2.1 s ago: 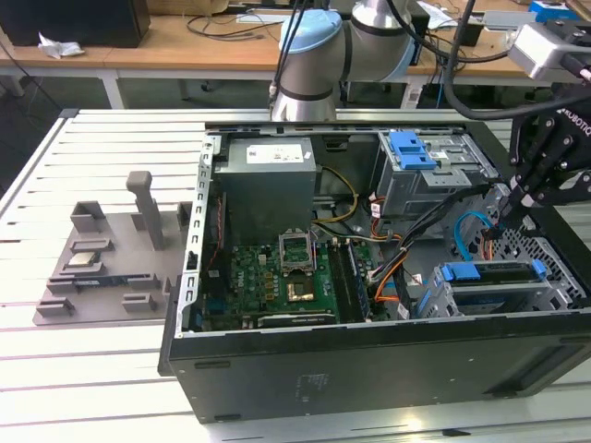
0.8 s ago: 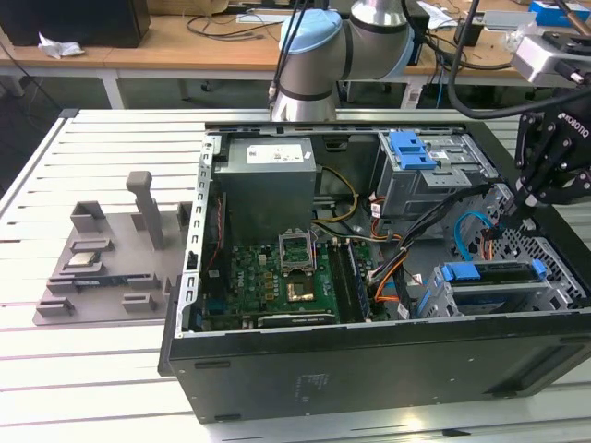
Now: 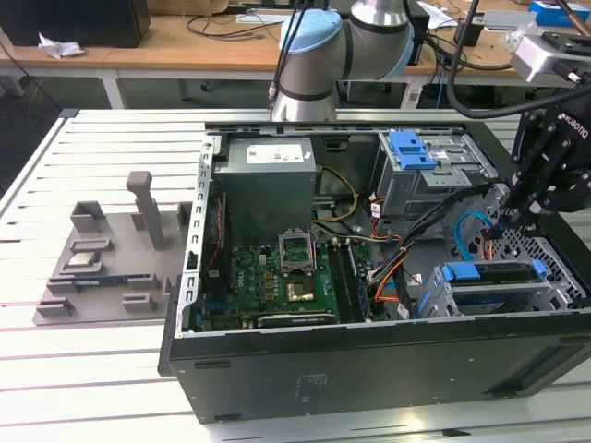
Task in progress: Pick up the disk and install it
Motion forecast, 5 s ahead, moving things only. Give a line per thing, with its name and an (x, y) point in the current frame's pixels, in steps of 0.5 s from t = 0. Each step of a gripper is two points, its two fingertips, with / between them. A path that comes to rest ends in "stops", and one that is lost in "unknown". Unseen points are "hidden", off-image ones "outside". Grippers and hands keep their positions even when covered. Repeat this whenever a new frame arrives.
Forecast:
black SATA power connector: (510, 221) (510, 221) (510, 221) (511, 221) (512, 222) (514, 231) (519, 251) (517, 255) (515, 259) (514, 263) (513, 264)
gripper: (511, 209)/(517, 220) (506, 206)/(516, 222) (505, 211)/(516, 227) (505, 213)/(515, 228) (508, 219)/(511, 223) (513, 229)/(516, 233) (518, 247)/(521, 252) (513, 252)/(517, 257) (513, 255)/(516, 260) (510, 260)/(513, 265) (515, 245)/(522, 254)

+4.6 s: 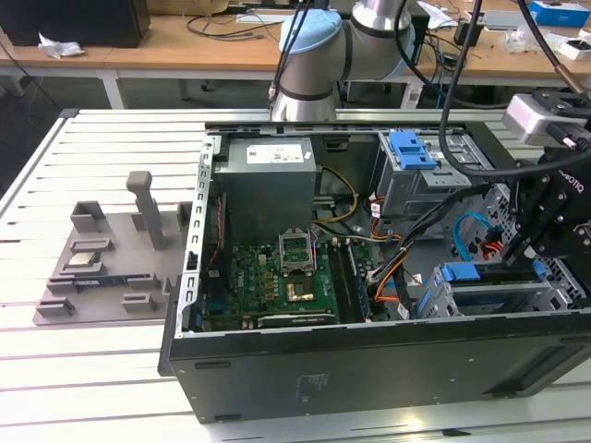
gripper: (510, 260)/(513, 265) (519, 245)/(521, 247) (526, 235)/(527, 236) (529, 232)/(529, 233) (529, 232)/(529, 232) (526, 228)/(532, 237) (522, 223)/(536, 241) (514, 218)/(526, 236) (501, 218)/(513, 236) (488, 222)/(500, 239) (486, 223)/(499, 241)

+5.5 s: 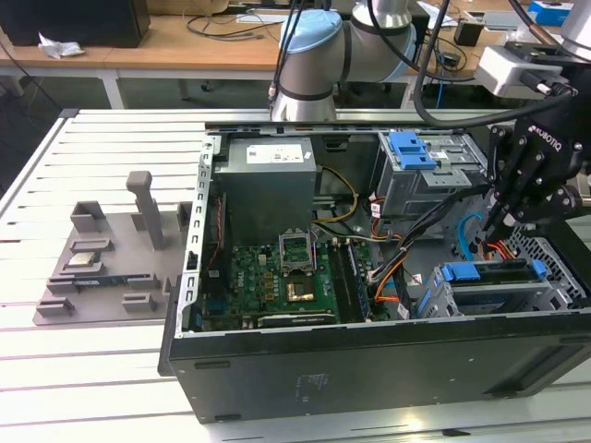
gripper: (490, 229)/(494, 236) (490, 231)/(493, 235) (492, 235)/(495, 239) (493, 238)/(496, 242) (493, 239)/(496, 243) (493, 241)/(496, 246) (494, 246)/(497, 251) (496, 253)/(498, 258) stops

